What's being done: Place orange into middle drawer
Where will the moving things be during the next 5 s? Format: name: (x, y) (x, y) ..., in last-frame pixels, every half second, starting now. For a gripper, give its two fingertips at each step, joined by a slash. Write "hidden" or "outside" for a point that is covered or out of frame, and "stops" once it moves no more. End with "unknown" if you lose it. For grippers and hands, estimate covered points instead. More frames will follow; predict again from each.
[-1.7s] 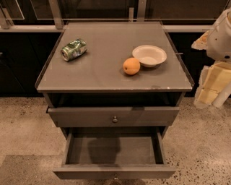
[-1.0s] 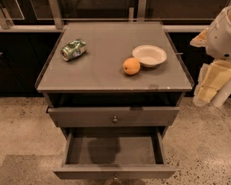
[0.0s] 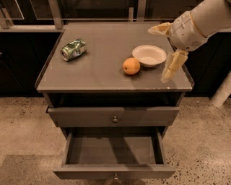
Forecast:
robot gripper: (148, 31)/(163, 82) (146, 32)/(160, 81) (134, 32)/(150, 78) (122, 35)/(140, 76) (118, 42)/(137, 79) (115, 48)/(134, 81) (115, 55)/(132, 83) (116, 63)/(128, 81) (117, 64)/(127, 79) (118, 64)/(125, 78) (117, 64)/(123, 77)

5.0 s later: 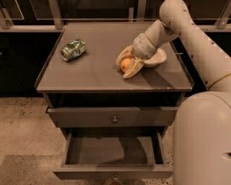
orange: (129, 65) (124, 58) (119, 50) (115, 51) (115, 66) (117, 84) (122, 107) (128, 125) (132, 127) (135, 128) (139, 129)
robot gripper: (117, 64)/(123, 77) (111, 53)/(113, 70) (105, 42)/(103, 64) (101, 40)/(96, 64) (102, 53)/(95, 77) (105, 70)/(97, 92) (113, 93)/(103, 112) (122, 112)/(111, 127) (127, 115)/(116, 128) (131, 116)/(120, 128) (137, 118)/(126, 128)

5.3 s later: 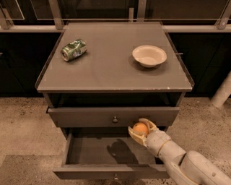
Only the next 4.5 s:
orange: (140, 130) (140, 135) (140, 139) (139, 142) (138, 141) (137, 140) stops
robot gripper: (139, 120)/(129, 128) (139, 125)/(129, 132) (140, 130)/(129, 136) (139, 134)/(129, 139) (138, 134)/(128, 138) stops

